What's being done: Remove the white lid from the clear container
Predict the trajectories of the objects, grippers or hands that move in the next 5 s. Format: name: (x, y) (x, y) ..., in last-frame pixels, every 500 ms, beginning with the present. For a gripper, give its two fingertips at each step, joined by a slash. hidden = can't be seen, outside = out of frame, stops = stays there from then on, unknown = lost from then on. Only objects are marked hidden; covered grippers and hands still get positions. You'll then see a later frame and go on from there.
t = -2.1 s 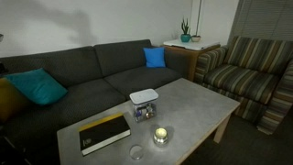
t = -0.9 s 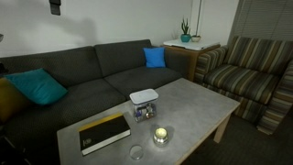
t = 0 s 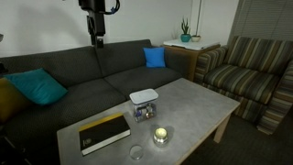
gripper: (102, 48)/(96, 45) (102, 47)/(96, 44) (109, 46)/(102, 43) (129, 53)/(121, 48) (134, 59)/(125, 53) (137, 58)/(128, 53) (151, 62)/(140, 59) (153, 75)/(142, 72) (154, 85)/(145, 82) (151, 85)/(147, 84) (147, 87)/(147, 87)

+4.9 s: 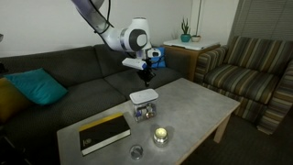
gripper: (148, 86)/(148, 86) (144, 90)/(144, 90) (145, 89)/(145, 89) (143, 95)/(143, 95) (144, 96)/(144, 96) (144, 96)/(144, 96) (144, 96)/(144, 96) (144, 96)/(144, 96) (145, 93)/(145, 93) (146, 94)/(143, 92) (151, 91)/(142, 88)

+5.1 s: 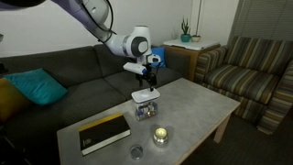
white rectangular lid: (146, 95) (146, 96) (146, 95) (146, 95) (146, 94) (148, 93) (152, 95) (156, 102) (151, 96) (147, 93) (154, 99)
gripper: (152, 91)/(142, 87) (152, 94)/(142, 90) (151, 95)/(142, 91) (150, 94)/(144, 92) (150, 94)/(144, 91) (152, 91)/(146, 88) (156, 92)/(150, 90) (162, 103)/(155, 99) (158, 96)/(152, 92) (151, 92)/(145, 88) (161, 98)/(154, 94)

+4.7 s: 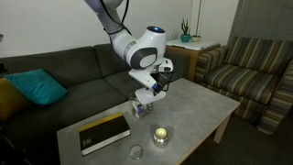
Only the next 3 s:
white rectangular lid: (150, 95) (156, 103) (153, 114) (150, 119) (149, 122) (148, 124) (148, 125)
gripper: (155, 95)/(149, 90) (161, 102)/(154, 98) (157, 112)/(151, 109) (155, 117)/(148, 113) (153, 121)/(147, 117) (153, 124)/(148, 119) (153, 125)/(147, 116)

